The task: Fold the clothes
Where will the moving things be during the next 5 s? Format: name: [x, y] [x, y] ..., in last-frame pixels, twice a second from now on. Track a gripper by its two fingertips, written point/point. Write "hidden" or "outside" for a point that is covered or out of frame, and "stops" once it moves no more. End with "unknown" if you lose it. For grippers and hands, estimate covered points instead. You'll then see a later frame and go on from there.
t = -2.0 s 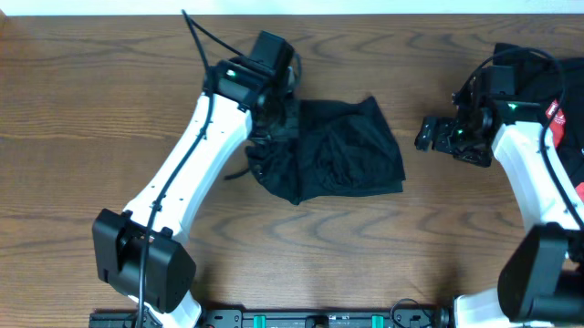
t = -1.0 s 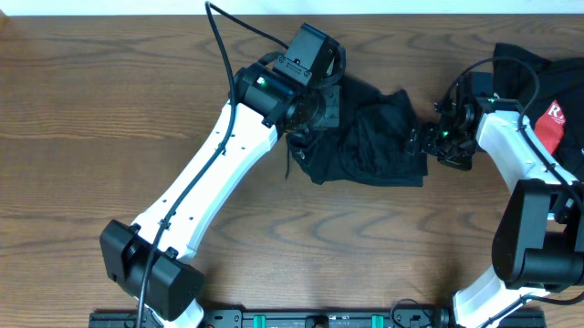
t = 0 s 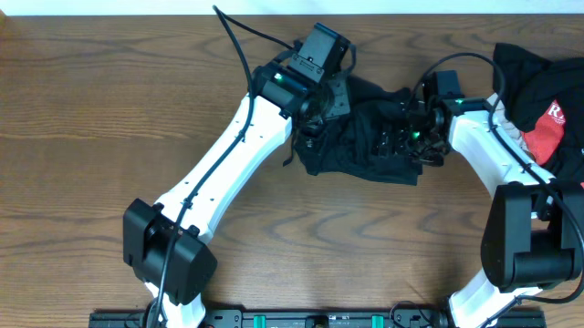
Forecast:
robot's left gripper: [336, 101]/[338, 101] [346, 105]/[350, 104] [356, 106]/[363, 105] [377, 114]/[384, 113] [379, 112]/[385, 111] [387, 126]/[400, 126] [392, 135]/[433, 138] [392, 116]/[440, 130] [296, 93]/[352, 107] [150, 124]/[202, 109] [160, 155]/[205, 136]
robot's right gripper: [373, 151]/[410, 158] [368, 150]/[406, 158] [384, 134]/[418, 146] [396, 135]/[432, 148] [472, 105]/[506, 130] [475, 106]/[510, 133] [462, 105]/[496, 130] [457, 104]/[493, 127] [424, 105]/[457, 120] [387, 84]/[390, 84] [340, 115]/[340, 115]

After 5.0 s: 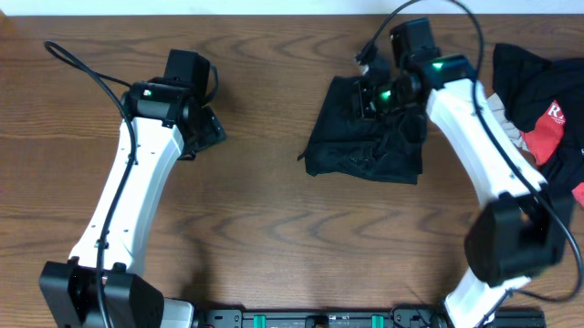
black shorts: [367, 130] [370, 130] [367, 129] [365, 127] [344, 129] [336, 130] [336, 130] [341, 125] [348, 119] [354, 112] [354, 112]
robot's left gripper: [160, 155]/[205, 136] [162, 156]/[207, 138] [166, 154]/[211, 135] [174, 153]/[217, 133] [178, 151]/[221, 131] stops
robot's right gripper: [340, 115]/[340, 115] [359, 145]/[359, 145] [377, 139]/[377, 139] [360, 137]/[361, 137] [313, 138]/[314, 138] [335, 117]/[340, 117] [301, 154]/[304, 154] [335, 160]/[342, 160] [339, 165]/[344, 164] [348, 72]/[359, 70] [340, 89]/[347, 90]

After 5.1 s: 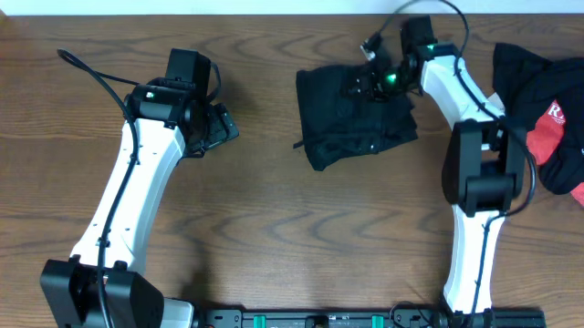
robot's right gripper: [345, 94]/[352, 95] [364, 89]/[364, 91] [350, 72]/[352, 73] [328, 132]/[333, 132] [335, 138]/[340, 138] [344, 89]/[349, 90] [348, 60]/[354, 60] [344, 88]/[348, 91] [349, 51]/[351, 52] [314, 65]/[319, 67] [317, 92]/[320, 96]

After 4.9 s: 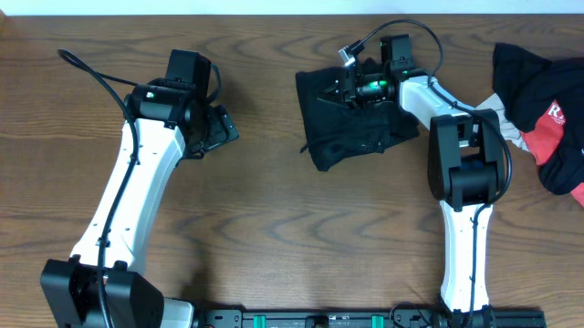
black shorts: [356, 112] [356, 112] [356, 112] [357, 111] [358, 110] [358, 109] [358, 109] [358, 109] [351, 106] [335, 97] [319, 89]
robot's left gripper: [179, 152]/[223, 133] [179, 152]/[223, 134] [179, 151]/[223, 133] [179, 151]/[223, 133] [181, 148]/[226, 134] [239, 141]/[274, 130] [288, 128]/[318, 118] [304, 123]/[332, 110] [312, 121]/[340, 107] [324, 120]/[327, 118] [304, 107]/[305, 106]
robot's right gripper: [315, 93]/[319, 97] [327, 72]/[332, 78] [347, 106]/[357, 112] [344, 134]/[356, 139] [374, 89]/[384, 99] [393, 73]/[409, 84] [402, 87]/[426, 93] [403, 106]/[429, 106] [402, 117]/[429, 117] [401, 120]/[429, 120] [402, 125]/[431, 126]

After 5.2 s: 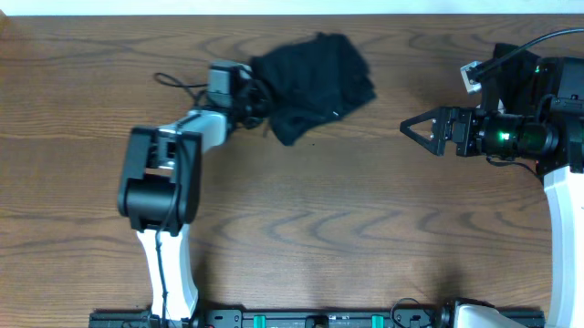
black shorts: [312, 86] [230, 82] [175, 77] [161, 67] [147, 58] [139, 53] stops
robot's left gripper: [270, 96]/[271, 95] [200, 100]/[200, 99] [146, 112]/[146, 111] [129, 99]/[128, 98] [136, 82]/[136, 81] [138, 90]/[130, 67] [136, 89]/[140, 55] [94, 57]/[120, 28] [112, 20]/[136, 15] [136, 29]/[138, 28] [144, 49]/[148, 49]

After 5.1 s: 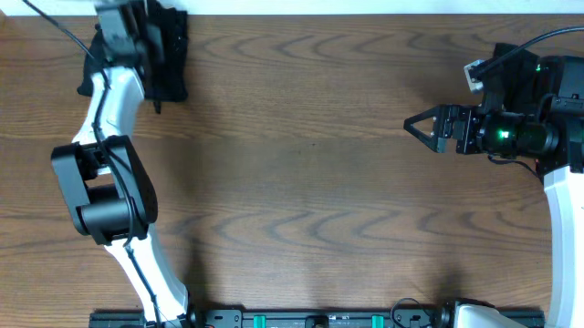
robot's left gripper: [137, 31]/[140, 31] outside [152, 34]/[153, 34] [120, 16]/[121, 16] [120, 33]/[121, 33] [124, 43]/[128, 42] outside [84, 53]/[141, 40] [133, 140]/[192, 138] [177, 183]/[228, 184] [179, 175]/[230, 180]
robot's right gripper: [406, 122]/[439, 124] [406, 123]/[439, 124] [406, 123]/[439, 124] [406, 122]/[439, 124] [407, 121]/[439, 122] [407, 120]/[439, 122] [414, 120]/[452, 124] [439, 154]/[489, 161] [480, 163]/[537, 187] [549, 144]/outside [571, 153]/outside

